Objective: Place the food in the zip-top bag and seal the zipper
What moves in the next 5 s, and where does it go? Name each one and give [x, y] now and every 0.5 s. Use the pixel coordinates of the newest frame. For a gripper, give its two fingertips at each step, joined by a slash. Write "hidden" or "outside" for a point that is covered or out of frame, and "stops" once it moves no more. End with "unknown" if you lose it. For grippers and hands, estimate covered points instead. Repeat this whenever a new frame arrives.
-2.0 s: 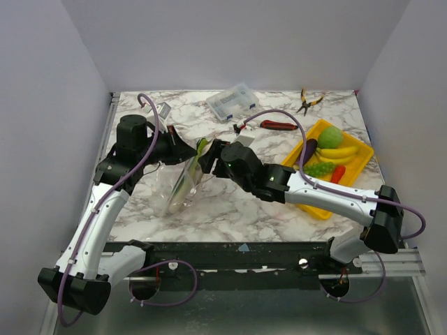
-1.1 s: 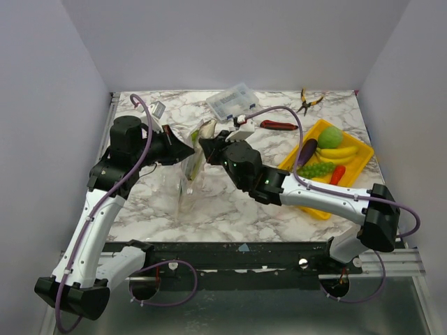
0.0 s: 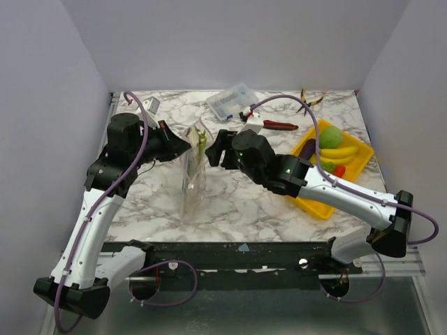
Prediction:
clear zip-top bag: [194, 168] [191, 166] [190, 159] [186, 158] [187, 161] [192, 165] stops
green celery stalk: [197, 160] [193, 159] [194, 152] [189, 151] [189, 153] [198, 154] [203, 157] stops
grey toy fish: [191, 161] [186, 172] [187, 172] [182, 180] stops
yellow banana bunch: [337, 155] [337, 155] [337, 155] [337, 155] [337, 155] [337, 155] [337, 155] [337, 155] [336, 156] [331, 151] [321, 139]
green cabbage: [330, 138] [330, 138] [330, 138] [330, 138] [330, 138] [330, 138] [330, 138] [330, 138] [330, 140] [333, 144] [340, 149]
robot's left gripper: [190, 144]/[190, 144] [187, 145]/[187, 145] [167, 143]/[167, 143] [172, 143]/[173, 143] [181, 141]/[181, 141] [192, 146]/[192, 146] [197, 150]/[197, 150] stops
robot's right gripper: [206, 151]/[224, 151] [204, 161]/[207, 161] [208, 146]/[208, 146] [203, 150]/[215, 149] [282, 128]/[299, 134] [327, 150]/[341, 162] [342, 148]/[352, 161] [343, 148]/[352, 161] [344, 151]/[349, 158] [346, 145]/[351, 150] [340, 133]/[344, 138]

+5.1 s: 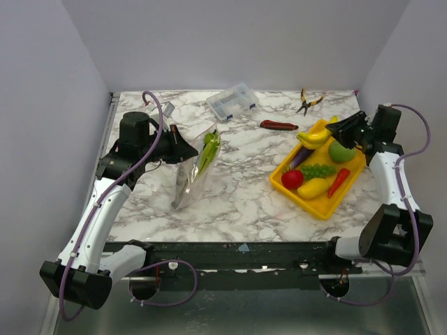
yellow banana bunch: [318, 135] [289, 145] [308, 167] [309, 171] [309, 171] [310, 169] [307, 146] [282, 120] [239, 119] [231, 133] [228, 143]
red tomato: [292, 179] [292, 178] [291, 173] [290, 174] [290, 178] [289, 180] [293, 183] [302, 188] [299, 184] hidden [300, 184]
yellow mango: [313, 188] [313, 189] [312, 189] [320, 191] [323, 193] [325, 195] [325, 194] [325, 194] [325, 194] hidden hidden
robot's right gripper: [326, 127]/[329, 133] [300, 135]/[305, 139] [310, 154]/[320, 159] [308, 157]/[327, 166] [302, 168]/[322, 180] [303, 170]/[321, 178] [309, 152]/[325, 157] [281, 130]/[298, 123] [253, 129]/[262, 110] [243, 136]/[243, 120] [237, 146]/[231, 134]

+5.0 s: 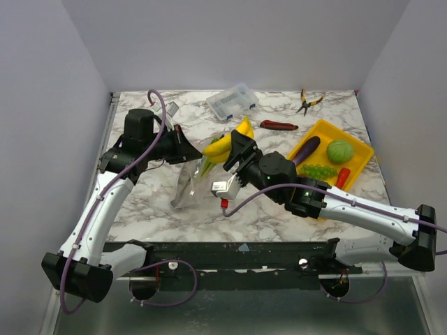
clear zip-top bag: [195, 172] [194, 174] [196, 176] [196, 176] [197, 175] [198, 172] [200, 169] [198, 165] [192, 163] [185, 170] [185, 168]
green celery stalk: [208, 162] [206, 165] [207, 168] [208, 168] [209, 166] [207, 163] [205, 160] [203, 158] [198, 160] [191, 163] [190, 162]
grey toy fish: [182, 184] [182, 184] [183, 186] [183, 186] [184, 186] [186, 187] [188, 188] [189, 183] [188, 174] [177, 181] [180, 176]
yellow banana bunch: [228, 143] [225, 150] [218, 161] [216, 167] [214, 172] [211, 171] [207, 170] [201, 175] [192, 188] [182, 192] [181, 189]
robot's left gripper: [202, 154]/[202, 154] [202, 153]/[202, 153] [206, 155]/[206, 155] [205, 154]/[206, 154] [201, 152]/[201, 152] [193, 148]/[194, 148] [194, 147]/[194, 147] [188, 146]/[188, 146] [176, 146]/[176, 145] [181, 148]/[182, 148] [181, 150]/[181, 150]
robot's right gripper: [237, 146]/[231, 134] [235, 153]/[227, 144] [224, 165]/[213, 148] [229, 166]/[223, 144] [227, 168]/[231, 137] [225, 148]/[250, 140] [218, 160]/[234, 161] [216, 166]/[216, 166] [204, 168]/[204, 168] [200, 170]/[200, 170] [197, 173]/[197, 173]

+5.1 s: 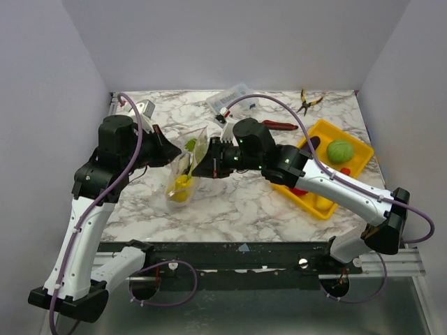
clear zip-top bag: [184, 167] [186, 167] [189, 166] [191, 166] [192, 166] stops
green celery stalk: [189, 162] [193, 162] [195, 160] [196, 159] [198, 159] [200, 158] stops
red tomato: [299, 185] [299, 185] [299, 185] [299, 185] [299, 185] [299, 185] [299, 185] [299, 185] [299, 186] [300, 187] [280, 158]
robot's left gripper: [180, 149]/[180, 149] [184, 148]/[184, 148] [184, 149]/[184, 149] [185, 149]/[185, 149] [190, 151]/[191, 151] [193, 153]/[193, 153] stops
robot's right gripper: [193, 173]/[193, 173] [194, 173]/[195, 173] [207, 162]/[219, 160] [271, 149]/[287, 151] [310, 161]/[325, 169] [306, 148]/[316, 157] [306, 148]/[316, 157] [295, 164]/[314, 175] [290, 178]/[312, 186] [291, 181]/[313, 189] [295, 156]/[312, 163]

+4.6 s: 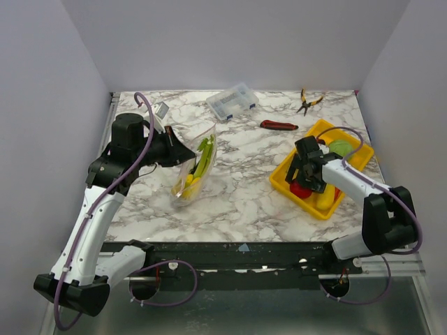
clear zip-top bag: [194, 166] [194, 166] [194, 166] [193, 167] [192, 168] [190, 166] [188, 164] [186, 161] [188, 162] [191, 164] [194, 166]
green celery stalk: [202, 158] [202, 158] [202, 158] [200, 160] [198, 162] [195, 158] [193, 154] [190, 149] [191, 152] [197, 156] [202, 157]
red tomato: [301, 188] [274, 150] [212, 131] [206, 137] [200, 143] [195, 149] [189, 157] [183, 165] [185, 170] [189, 173] [191, 173]
robot's left gripper: [194, 153]/[194, 153] [194, 154]/[194, 154] [193, 154]/[193, 154] [193, 154]/[193, 154] [191, 152]/[191, 152] [185, 151]/[185, 151] [185, 151]/[185, 151] [171, 145]/[171, 145] [186, 154]/[186, 154] [190, 150]/[191, 150] [192, 151]/[192, 151]
robot's right gripper: [292, 182]/[312, 190] [290, 143]/[307, 150] [204, 127]/[219, 123] [189, 141]/[203, 132] [191, 145]/[207, 136] [180, 148]/[204, 140] [206, 152]/[225, 151] [204, 158]/[204, 158] [202, 171]/[202, 171] [198, 161]/[203, 161] [270, 132]/[292, 136]

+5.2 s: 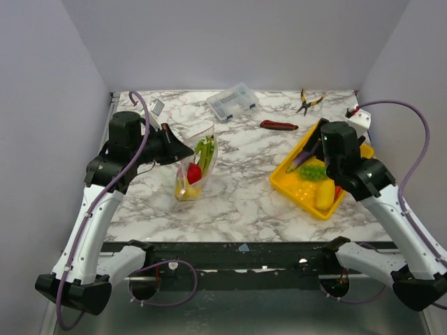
clear zip-top bag: [196, 166] [196, 166] [197, 167] [198, 167] [197, 167] [196, 167] [194, 168] [193, 168] [193, 168] [189, 164] [180, 163]
green celery stalk: [204, 156] [205, 157] [206, 158] [207, 158] [207, 158] [206, 157] [205, 158] [203, 159] [203, 158] [197, 154] [182, 151]
yellow banana bunch: [188, 189] [188, 189] [189, 189] [189, 189] [188, 189] [188, 188] [187, 187] [186, 187] [186, 187] [183, 188] [179, 187]
red tomato: [192, 173] [193, 173] [193, 173] [193, 173] [193, 173] [192, 172] [191, 171] [191, 171] [191, 171] [186, 171] [176, 172]
orange-red carrot: [341, 182] [341, 182] [341, 182] [339, 182] [329, 163] [273, 119] [200, 134] [205, 145] [198, 179] [195, 178] [187, 177]
robot's left gripper: [193, 151]/[193, 150] [194, 150]/[194, 150] [196, 151]/[196, 151] [197, 151]/[197, 151] [197, 151]/[198, 151] [196, 151]/[196, 151] [195, 151]/[195, 151] [195, 151]/[195, 151] [194, 151]/[194, 151] [185, 149]/[185, 149] [172, 150]/[173, 150]
robot's right gripper: [311, 138]/[333, 147] [333, 169]/[342, 175] [337, 168]/[346, 174] [337, 172]/[347, 177] [346, 149]/[351, 152] [266, 106]/[270, 105] [194, 126]/[198, 121] [196, 139]/[205, 130] [200, 130]/[216, 122] [199, 178]/[218, 168] [176, 204]/[196, 189]

